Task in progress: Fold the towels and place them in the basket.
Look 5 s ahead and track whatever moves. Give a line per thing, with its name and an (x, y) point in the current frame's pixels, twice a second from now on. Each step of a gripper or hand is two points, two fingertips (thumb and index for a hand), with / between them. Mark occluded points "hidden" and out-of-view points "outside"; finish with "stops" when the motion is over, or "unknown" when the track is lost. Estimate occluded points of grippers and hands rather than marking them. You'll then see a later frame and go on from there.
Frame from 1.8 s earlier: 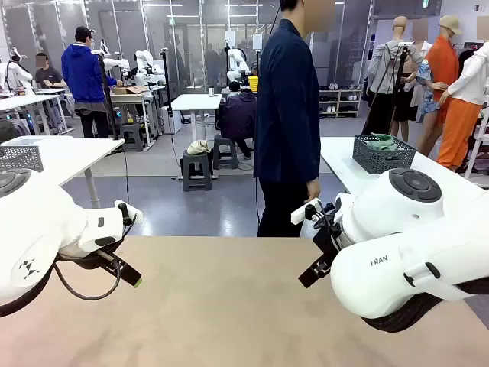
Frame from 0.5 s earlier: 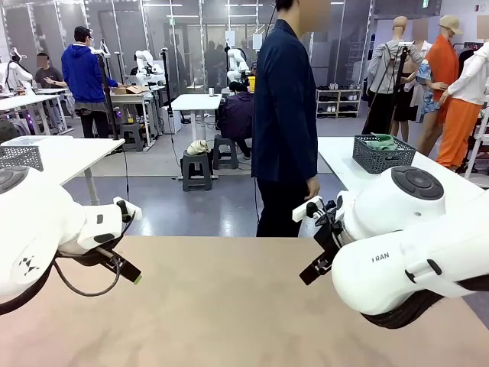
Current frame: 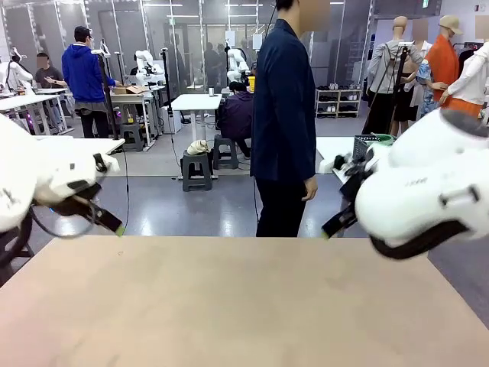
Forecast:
hand on the left: (302, 200)/(310, 199) (302, 200)/(310, 199) (303, 200)/(311, 198) (304, 200)/(312, 198) (304, 200)/(312, 198) (304, 200)/(313, 198) (304, 200)/(313, 198) (304, 200)/(313, 198) (304, 200)/(313, 198) (305, 197)/(313, 196) (335, 174)/(343, 177)
robot's left gripper: (123, 235)/(99, 223) (63, 174)/(41, 164) outside outside outside outside outside outside stops
robot's right gripper: (351, 222)/(324, 237) (414, 171)/(388, 184) (482, 130)/(455, 141) outside outside outside outside outside stops

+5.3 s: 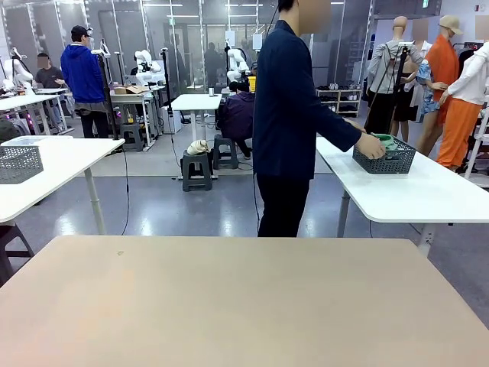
dark gray plastic basket: (384, 154) (377, 146) (369, 133) (365, 119) (381, 97) (386, 86) (374, 122) (348, 154) (377, 173) (436, 182) (454, 184)
green towel: (382, 146) (375, 138) (366, 126) (360, 119) (364, 128) (366, 134) (364, 138) (364, 138) (364, 138) hidden (364, 138)
gray towel: hidden hidden hidden hidden (351, 132) (348, 143) (348, 144) hidden (348, 144) stops
pale green towel: hidden hidden hidden hidden (368, 138) (377, 145) (377, 145) (377, 145) (377, 145) hidden (377, 145)
hand on the left: (379, 144)/(384, 154) (377, 136)/(381, 146) (375, 122)/(379, 132) (375, 107)/(380, 116) (380, 86)/(390, 93) (381, 75)/(393, 82) (373, 109)/(378, 119) (336, 144)/(342, 153) (303, 183)/(305, 191) (287, 208)/(297, 213) (312, 207)/(322, 211)
hand on the right: (361, 131)/(367, 134) outside outside outside (355, 89)/(361, 87) (360, 82)/(365, 80) (361, 103)/(369, 100) (356, 141)/(368, 138) (368, 151)/(381, 151) (416, 158)/(432, 158) (436, 158)/(452, 156)

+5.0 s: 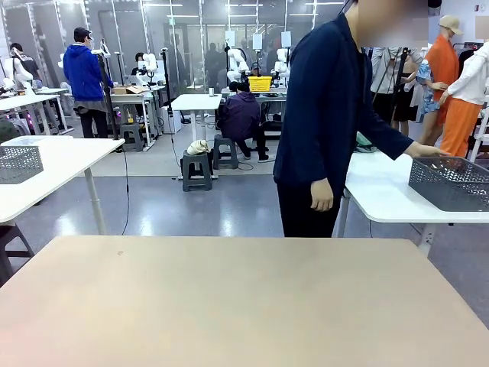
white towel: hidden hidden (346, 136) (346, 134) (346, 131) (340, 122) (319, 148) (270, 186) (240, 204) (214, 217) (214, 306)
hand on the left: (312, 207)/(322, 211) (313, 217)/(324, 219) (308, 221)/(319, 222) (306, 208)/(316, 209) (310, 187)/(319, 187) (313, 171)/(321, 175) (336, 129)/(340, 142) (259, 159)/(260, 172) (204, 155)/(203, 167) (155, 143)/(152, 154) (169, 243)/(164, 258)
hand on the right: (436, 158)/(452, 156) (385, 153)/(396, 148) (351, 137)/(359, 136) (342, 127)/(349, 127) (344, 122)/(350, 122) (345, 97)/(351, 95) (319, 114)/(324, 117) (280, 154)/(284, 158) (280, 151)/(282, 156) (291, 137)/(289, 142) (287, 237)/(286, 245)

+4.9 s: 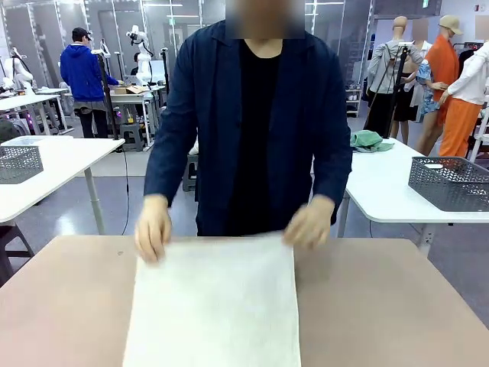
green towel: (363, 139) (363, 139) (363, 139) (363, 139) (363, 139) (363, 139) hidden hidden hidden hidden (346, 130)
hand on the left: (167, 242)/(161, 257) (178, 247)/(174, 261) (184, 237)/(183, 250) (187, 217)/(188, 228) (199, 232)/(197, 241) (238, 227)/(237, 235) (262, 204)/(272, 204) (285, 196)/(294, 194) (291, 200)/(300, 199) outside (361, 140)/(363, 151)
hand on the right: (287, 234)/(287, 242) (283, 248)/(282, 257) (289, 240)/(288, 250) (307, 218)/(314, 224) (298, 194)/(304, 199) (300, 173)/(306, 176) (316, 144)/(324, 143) (322, 136)/(330, 135) outside outside (347, 106)/(355, 102)
robot's left gripper: outside outside outside outside outside (57, 168)/(62, 145) (92, 246)/(108, 212) (91, 248)/(108, 214) (102, 260)/(120, 224) (124, 299)/(140, 261) (126, 342)/(142, 301)
robot's right gripper: outside outside outside outside outside (384, 172)/(397, 196) (348, 235)/(367, 267) (348, 237)/(367, 270) (340, 239)/(358, 274) (318, 270)/(326, 309) (306, 310)/(309, 350)

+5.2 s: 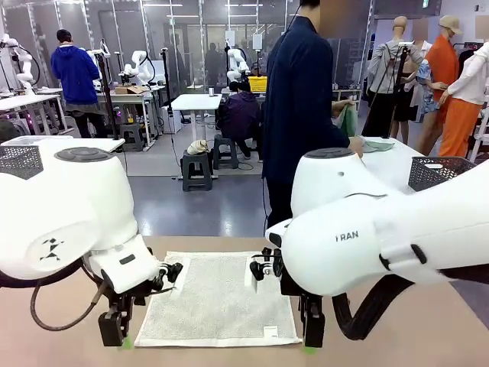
green towel: (346, 130) (350, 144) (358, 142) (384, 129) (366, 164) (358, 163) (361, 161) (361, 163) (361, 163) (361, 161) (360, 157)
hand on the left: (361, 140)/(363, 151) (370, 133)/(372, 141) (387, 117)/(392, 123) (384, 112)/(388, 120) (358, 157)/(359, 168) (361, 156)/(361, 165) (383, 158)/(384, 167) (386, 164)/(384, 174) (371, 159)/(369, 169) (356, 157)/(354, 166) (348, 165)/(345, 174)
hand on the right: (347, 106)/(355, 102) (353, 119)/(360, 116) (364, 115)/(372, 112) (360, 101)/(366, 104) (342, 141)/(347, 143) outside outside outside outside (348, 142)/(355, 144) (354, 140)/(364, 143)
robot's left gripper: (126, 348)/(143, 307) (129, 348)/(146, 306) (129, 349)/(145, 307) (129, 362)/(145, 322) outside/(148, 329) outside/(148, 338) outside/(149, 336) outside/(150, 334) outside/(149, 338) (140, 365)/(150, 335) (142, 356)/(148, 339)
robot's right gripper: (304, 315)/(307, 354) (301, 319)/(305, 359) (301, 318)/(304, 358) (292, 330)/outside (284, 339)/outside (284, 337)/outside (286, 334)/outside (286, 335)/outside (286, 339)/outside (286, 338)/outside (287, 341)/(289, 358)

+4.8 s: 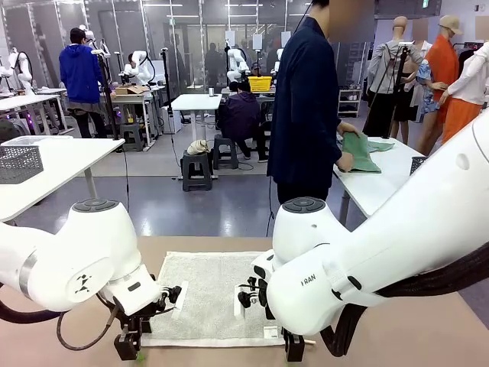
white towel: (220, 298) (220, 299) (220, 295) (219, 290) (219, 285) (217, 282) (217, 282) (218, 283) (217, 284) (217, 280) (218, 279)
green towel: (359, 154) (360, 160) (361, 162) (361, 163) (361, 164) (363, 165) (371, 171) hidden hidden (393, 195) (393, 195)
hand on the left: (351, 161)/(348, 171) (344, 171)/(340, 179) (350, 171)/(347, 179) (360, 168)/(357, 177) (370, 165)/(367, 174) (372, 164)/(371, 173) (380, 173)/(382, 180) (394, 185)/(399, 193) outside outside outside
hand on the right: (351, 134)/(361, 137) (360, 148)/(369, 153) outside outside outside outside outside outside outside outside outside
robot's left gripper: (141, 361)/(149, 337) (144, 348)/(146, 344) (145, 344)/(145, 343) (145, 341)/(146, 339) (141, 313)/(142, 312) (136, 301)/(137, 299) (137, 301)/(137, 300) (143, 294)/(143, 293) (152, 277)/(153, 276) (158, 266)/(159, 266) (162, 263)/(163, 263)
robot's right gripper: (286, 340)/(289, 364) (288, 347)/(288, 349) (288, 346)/(288, 347) (288, 345)/(288, 346) (289, 316)/(289, 317) (287, 293)/(287, 295) (287, 294)/(287, 295) (287, 288)/(287, 289) (281, 271)/(281, 272) (277, 266)/(277, 267) (276, 261)/(276, 261)

